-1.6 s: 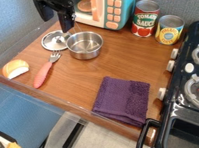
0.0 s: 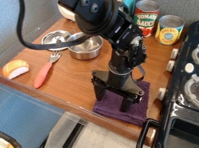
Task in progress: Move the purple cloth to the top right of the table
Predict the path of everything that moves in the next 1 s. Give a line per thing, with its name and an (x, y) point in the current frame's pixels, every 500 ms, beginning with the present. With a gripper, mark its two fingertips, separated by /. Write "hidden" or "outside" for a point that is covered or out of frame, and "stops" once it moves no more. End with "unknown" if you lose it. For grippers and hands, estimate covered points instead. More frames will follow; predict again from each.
purple cloth: (122, 101) (133, 77) (140, 57)
black robot gripper: (99, 100)/(123, 111) (112, 77)/(134, 87) (121, 56)/(141, 63)

